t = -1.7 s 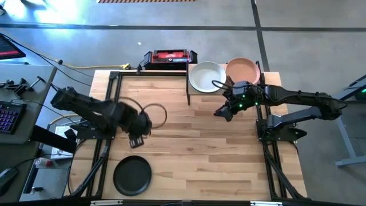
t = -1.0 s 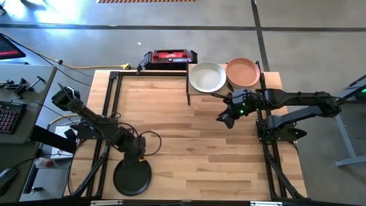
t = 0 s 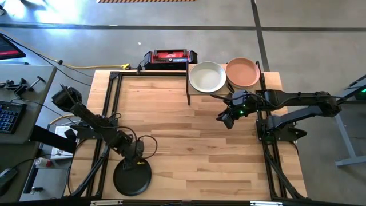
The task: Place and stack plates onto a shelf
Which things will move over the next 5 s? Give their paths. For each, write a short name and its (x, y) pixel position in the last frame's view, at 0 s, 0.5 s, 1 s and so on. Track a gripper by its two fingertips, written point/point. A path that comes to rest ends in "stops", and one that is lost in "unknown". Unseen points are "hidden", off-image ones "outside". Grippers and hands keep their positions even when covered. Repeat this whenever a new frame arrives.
black plate: (132, 176) (135, 179) (141, 178) (154, 165) (170, 143) (182, 113) (186, 95) (186, 91) (188, 89) (188, 90) (189, 96)
robot's left gripper: (133, 156)/(133, 160) (134, 159)/(134, 161) (135, 163)/(135, 163) (144, 150)/(144, 150) (160, 129)/(160, 129) (166, 100)/(166, 100) (167, 85)/(168, 86) (168, 83)/(168, 83) (168, 83)/(168, 83) (170, 85)/(171, 86) (175, 84)/(178, 87)
robot's right gripper: (217, 119)/(218, 116) (216, 118)/(218, 115) (216, 118)/(218, 115) (216, 118)/(218, 116) (214, 114)/(218, 109) (208, 101)/(210, 96) (205, 93)/(208, 88) (202, 93)/(205, 89) (204, 87)/(205, 87) stops

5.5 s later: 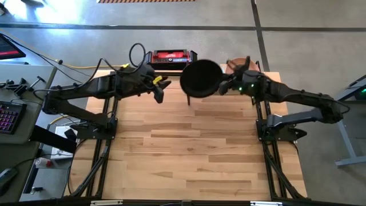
black plate: (201, 78) (212, 56) (207, 65) (207, 69) (209, 72) (206, 74) (207, 74) (207, 75) stops
robot's left gripper: (168, 78)/(171, 81) (156, 63)/(160, 68) (143, 50)/(148, 55) (139, 49)/(143, 54) (140, 53)/(144, 57) stops
robot's right gripper: (218, 74)/(219, 74) (228, 59)/(228, 59) (222, 69)/(222, 69) (223, 76)/(223, 76) (227, 75)/(227, 75) (222, 76)/(222, 76) (223, 76)/(223, 76) stops

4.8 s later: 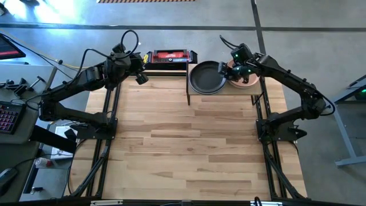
robot's left gripper: (141, 53)/(144, 58) (141, 53)/(144, 58) (141, 53)/(144, 58) (141, 53)/(145, 58) (142, 54)/(145, 59) (142, 53)/(145, 58) (139, 52)/(143, 57) (142, 68)/(146, 72) (147, 82)/(149, 86) (145, 90)/(147, 93) (144, 96)/(145, 100)
robot's right gripper: (221, 77)/(224, 78) (225, 74)/(228, 75) (221, 79)/(225, 80) (219, 86)/(222, 86) (216, 88)/(219, 89) (211, 96)/(215, 96) (209, 91)/(213, 91) (208, 89)/(211, 88) (221, 90)/(223, 88) (224, 99)/(226, 96) (223, 106)/(224, 103)

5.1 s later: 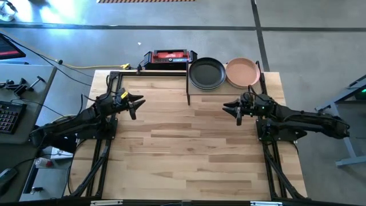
robot's left gripper: (144, 97)/(146, 101) (144, 98)/(146, 101) (145, 99)/(146, 102) (144, 100)/(146, 103) (144, 100)/(146, 103) (144, 101)/(145, 104) (144, 105)/(144, 109) stops
robot's right gripper: (223, 108)/(223, 105) (222, 112)/(223, 109) (222, 113)/(223, 110) (223, 113)/(224, 110) (224, 113)/(225, 110) (226, 111)/(227, 108) (230, 107)/(231, 104) stops

